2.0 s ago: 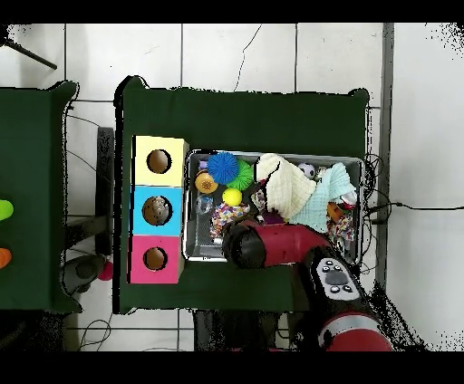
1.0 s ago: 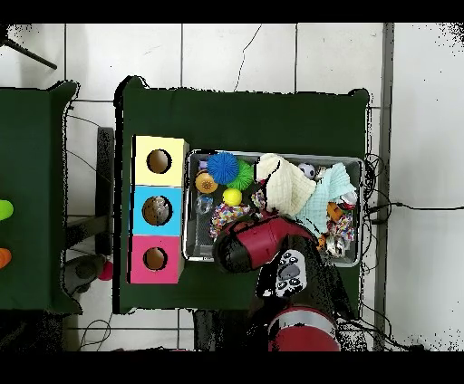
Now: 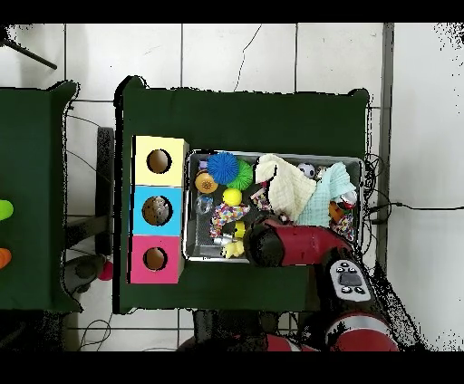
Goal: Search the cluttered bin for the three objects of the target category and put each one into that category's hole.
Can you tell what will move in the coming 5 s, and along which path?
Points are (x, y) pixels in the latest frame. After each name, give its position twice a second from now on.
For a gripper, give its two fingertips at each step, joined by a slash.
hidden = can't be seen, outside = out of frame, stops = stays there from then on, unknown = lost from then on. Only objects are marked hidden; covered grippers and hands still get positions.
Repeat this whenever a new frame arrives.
small clear plastic bottle: hidden hidden (254, 228) (244, 229) (240, 230) (240, 231) (243, 228) stops
pale yellow toy animal: (234, 249) (234, 249) (234, 249) (227, 246) (223, 248) stops
gripper: (267, 221)/(279, 216) (265, 219)/(278, 218) (260, 220)/(273, 220) (261, 221)/(261, 221) (258, 225)/(258, 225) (245, 243)/(245, 243) (237, 250)/(237, 250) (234, 246)/(234, 246) (240, 250)/(240, 250) (250, 246)/(250, 246) (245, 244)/(254, 238)

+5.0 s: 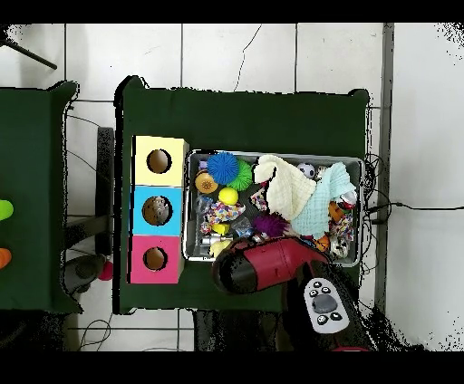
gripper: (244, 244)/(254, 236) (242, 238)/(252, 229) (239, 230)/(248, 220) (240, 226)/(247, 216) (242, 224)/(249, 214) (244, 224)/(252, 214) (250, 222)/(255, 216) (249, 214)/(250, 213) (248, 217)/(250, 216) (246, 216)/(248, 215) (235, 218)/(238, 217)

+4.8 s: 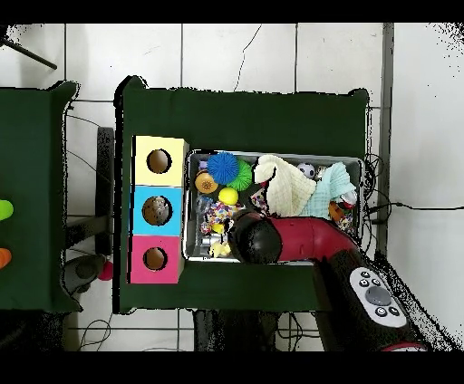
small clear plastic bottle: hidden hidden (191, 248) (162, 258) (157, 259) (157, 259) (158, 258) hidden hidden hidden hidden
gripper: (242, 216)/(244, 215) (227, 221)/(230, 221) (207, 229)/(210, 229) (187, 239)/(190, 239) (182, 244)/(185, 243) (184, 242)/(186, 242) (183, 243)/(185, 242) (172, 246)/(174, 246) (154, 254)/(156, 253) (157, 252)/(160, 252) (166, 238)/(168, 237)

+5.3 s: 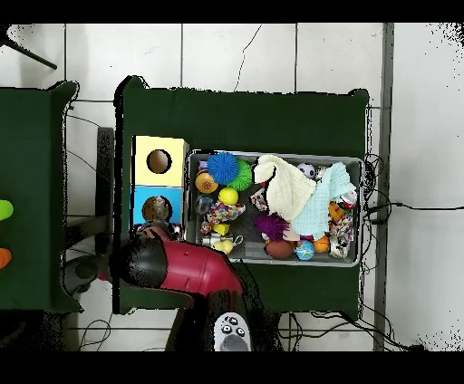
gripper: (162, 223)/(164, 223) (147, 209)/(150, 209) (157, 200)/(160, 200) (180, 193)/(182, 194) (182, 200)/(184, 200) (180, 200)/(182, 200) (170, 202)/(173, 202) (168, 204)/(171, 204) stops

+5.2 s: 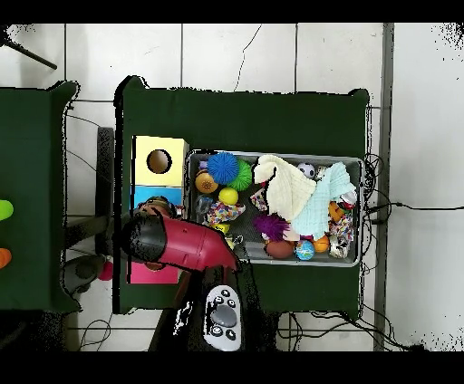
gripper: (165, 205)/(168, 205) (165, 205)/(168, 205) (153, 205)/(168, 206) (154, 206)/(169, 207) (154, 207)/(169, 208) (148, 216)/(164, 216) (145, 209)/(163, 209) (150, 206)/(168, 206) (186, 200)/(203, 200) (222, 180)/(238, 181) (223, 175)/(238, 175)

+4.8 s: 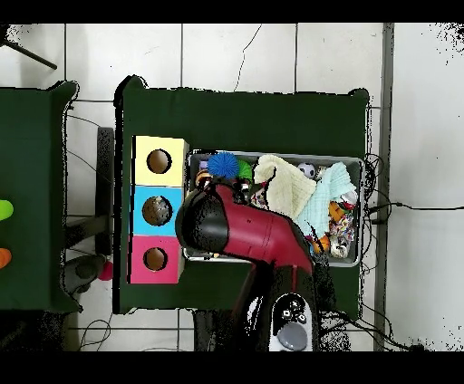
gripper: (225, 175)/(241, 176) (218, 178)/(233, 179) (208, 183)/(223, 183) (205, 185)/(220, 185) (208, 186)/(222, 187) (206, 195)/(219, 199) (200, 203)/(213, 209) (205, 204)/(218, 210) (225, 198)/(238, 205) (220, 200)/(232, 207) (204, 203)/(217, 209)

